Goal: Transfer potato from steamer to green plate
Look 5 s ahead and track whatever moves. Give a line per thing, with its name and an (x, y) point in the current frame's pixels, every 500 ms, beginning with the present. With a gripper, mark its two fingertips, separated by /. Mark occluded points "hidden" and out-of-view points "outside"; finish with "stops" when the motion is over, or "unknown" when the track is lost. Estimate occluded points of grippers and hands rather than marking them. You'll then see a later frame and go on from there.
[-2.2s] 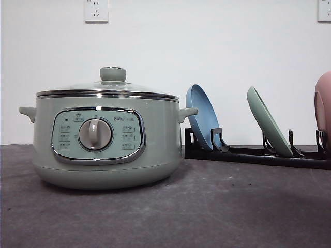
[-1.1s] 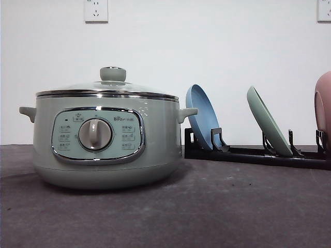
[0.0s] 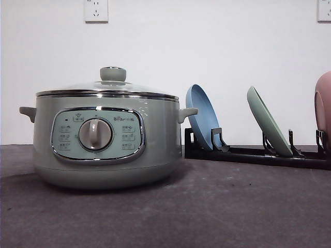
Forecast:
green plate: (269, 122) (269, 122) (269, 122) (269, 122) (269, 122) (269, 122) (269, 122) (263, 110) (251, 61) (264, 24) (283, 32)
robot's right gripper: outside outside outside (245, 41)/(265, 48) (237, 81)/(256, 87) (240, 96)/(249, 98) (244, 97)/(245, 97) (241, 95)/(241, 95) (224, 37)/(224, 37) outside outside

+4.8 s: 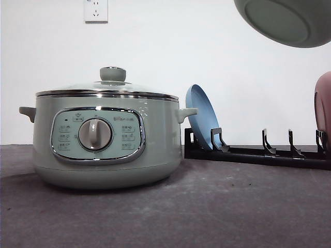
green plate: (285, 12) (279, 62) (273, 132) (269, 182) (264, 203) stops
robot's left gripper: outside outside outside outside outside outside outside outside outside (91, 10)/outside (125, 72)/(146, 65)
robot's right gripper: outside (249, 48)/(249, 48) (247, 126)/(247, 126) (242, 196)/(242, 196) (212, 211)/(225, 197) (177, 117)/(194, 116) outside outside stops

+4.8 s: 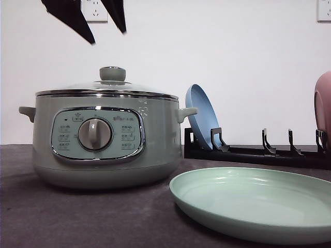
glass steamer lid: (108, 87) (108, 87) (108, 87) (108, 87) (104, 79) (86, 57) (36, 24) (15, 22) stops
robot's left gripper: (117, 55)/(138, 46) (128, 86)/(149, 82) (126, 96)/(147, 93) (131, 94)/(138, 93) (134, 93)/(134, 93) (117, 57)/(117, 57) (48, 21)/(48, 21) (4, 15)/(4, 15) stops
robot's right gripper: outside outside outside outside outside outside outside outside outside/(183, 3) (103, 43)/(127, 58) (87, 108)/(113, 114)

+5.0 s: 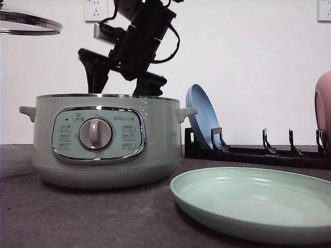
glass steamer lid: (13, 22) (13, 22) (13, 22) (14, 21) (16, 20) (24, 18) (32, 16) (41, 13) (54, 10) (77, 30) (97, 58)
orange-brown potato: hidden hidden hidden hidden (174, 14) (209, 74) (245, 134) (265, 175) (262, 184) stops
robot's left gripper: (4, 16)/(4, 16) (4, 16)/(4, 16) (4, 16)/(4, 16) (4, 16)/(4, 16) (12, 15)/(12, 15) (31, 14)/(31, 14) (45, 12)/(45, 12) (55, 10)/(55, 10) (73, 6)/(73, 6) (104, 28)/(104, 28) (126, 58)/(126, 58)
robot's right gripper: (87, 108)/(113, 114) (87, 132)/(114, 136) (95, 139)/(110, 141) (104, 73)/(116, 77) outside (222, 21)/(235, 27) (233, 114)/(249, 119) (242, 186)/(263, 189) (230, 188)/(275, 195) (243, 109)/(287, 112) (261, 52)/(305, 60)

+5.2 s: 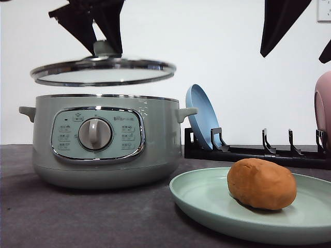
glass steamer lid: (103, 68) (106, 74) (108, 82) (107, 85) stops
robot's left gripper: (129, 65)/(129, 65) (132, 79)/(132, 79) (134, 84)/(134, 84) (133, 88)/(133, 88) (131, 93)/(135, 93) (122, 89)/(144, 85) (105, 36)/(128, 27) (74, 4)/outside outside outside outside
robot's right gripper: (265, 50)/(309, 58) (267, 52)/(311, 59) (267, 52)/(311, 59) (267, 52)/(311, 59) (267, 52)/(311, 59) (267, 52)/(311, 59) (262, 54)/(305, 64) (249, 48)/(284, 71) (270, 61)/(270, 61) stops

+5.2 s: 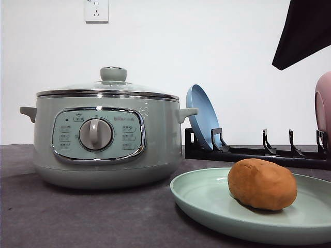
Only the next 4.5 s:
robot's right gripper: (270, 61)/(270, 61) (270, 61)/(270, 61) (270, 61)/(270, 61) (270, 61)/(270, 61) (270, 61)/(270, 61) (270, 61)/(270, 61) (275, 53)/(275, 53) outside outside outside

